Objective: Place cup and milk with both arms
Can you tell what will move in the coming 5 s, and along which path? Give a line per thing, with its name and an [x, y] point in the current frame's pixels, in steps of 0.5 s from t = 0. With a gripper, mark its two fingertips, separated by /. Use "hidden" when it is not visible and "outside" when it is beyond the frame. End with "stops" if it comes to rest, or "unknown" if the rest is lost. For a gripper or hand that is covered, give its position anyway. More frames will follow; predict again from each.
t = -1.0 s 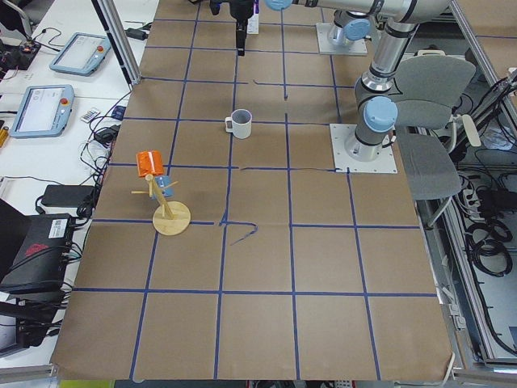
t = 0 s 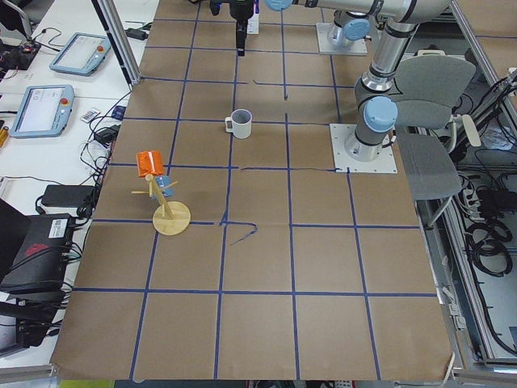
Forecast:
white mug: [241, 124] [241, 124] [241, 124] [241, 124] [241, 124] [241, 124] [241, 124] [241, 123] [241, 123] [234, 118] [222, 107]
blue and white milk carton: [250, 15] [250, 15] [250, 15] [250, 15] [250, 15] [250, 15] [250, 15] [247, 12] [243, 8] stops
right gripper: [242, 56]/[241, 51] [242, 56]/[241, 51] [242, 57]/[241, 52] [243, 60]/[242, 55] [245, 63]/[243, 57] [244, 87]/[243, 81] [244, 113]/[243, 107] [243, 114]/[243, 109] [242, 115]/[242, 111] [235, 110]/[235, 107] [223, 99]/[223, 96]

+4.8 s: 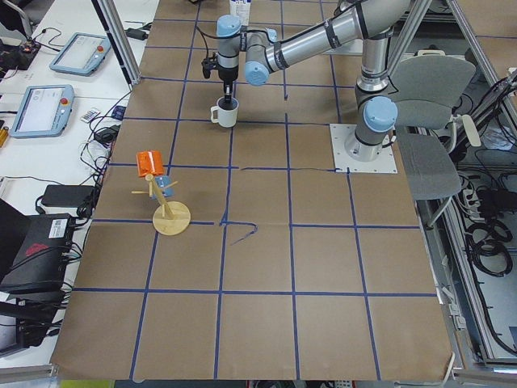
white mug: [226, 112] [216, 99] [206, 86] [196, 72] stops
blue and white milk carton: [240, 7] [238, 9] [236, 10] [234, 11] [222, 19] [209, 27] [204, 38] [201, 47] [199, 49] stops
left gripper: outside outside outside outside outside [205, 14]/[205, 11] [202, 22]/[202, 20] [199, 31]/[199, 29] [197, 31]/[198, 27] [195, 30]/[196, 26] outside
right gripper: [228, 104]/[228, 101] [217, 91]/[217, 88] [207, 78]/[207, 75] [196, 65]/[196, 62] [198, 64]/[197, 60] [201, 63]/[199, 58] [220, 66]/[218, 60] [240, 69]/[238, 62] stops

